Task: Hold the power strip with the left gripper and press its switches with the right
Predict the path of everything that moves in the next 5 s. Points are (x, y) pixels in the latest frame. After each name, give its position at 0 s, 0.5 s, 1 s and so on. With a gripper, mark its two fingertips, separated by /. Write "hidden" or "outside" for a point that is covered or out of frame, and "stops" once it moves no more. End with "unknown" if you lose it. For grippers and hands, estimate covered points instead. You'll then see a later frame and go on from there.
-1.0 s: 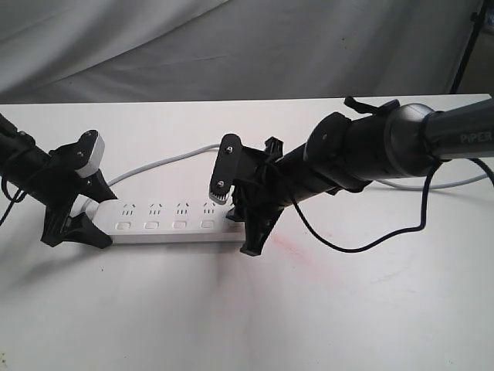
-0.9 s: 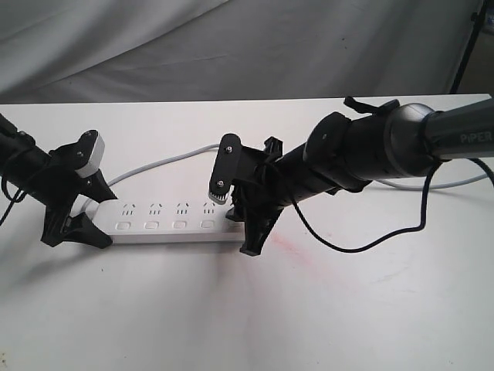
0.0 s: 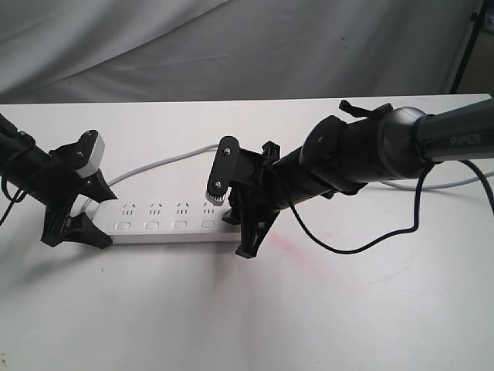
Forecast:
robot's right gripper: (260, 201)/(268, 183) (261, 205)/(269, 187) (262, 213)/(268, 195) (262, 195)/(268, 176) (260, 166)/(261, 163) (316, 143)/(316, 143) (390, 139)/(390, 139) (464, 146)/(464, 146) outside outside outside

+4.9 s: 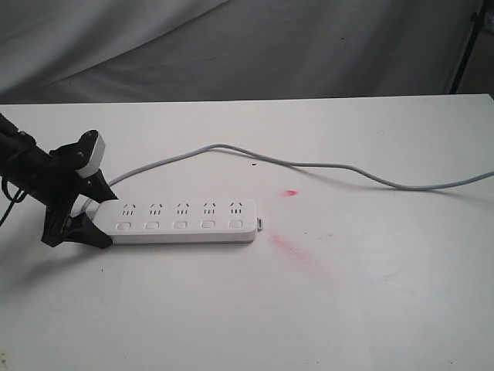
white power strip: (175, 222) (175, 222) (177, 221) (178, 220) (179, 220) (182, 219) (187, 219) (193, 218) stops
robot's left gripper: (120, 194)/(116, 230) (120, 194)/(116, 230) (123, 189)/(121, 227) (114, 158)/(135, 186) (95, 35)/(110, 36) outside outside outside outside outside outside

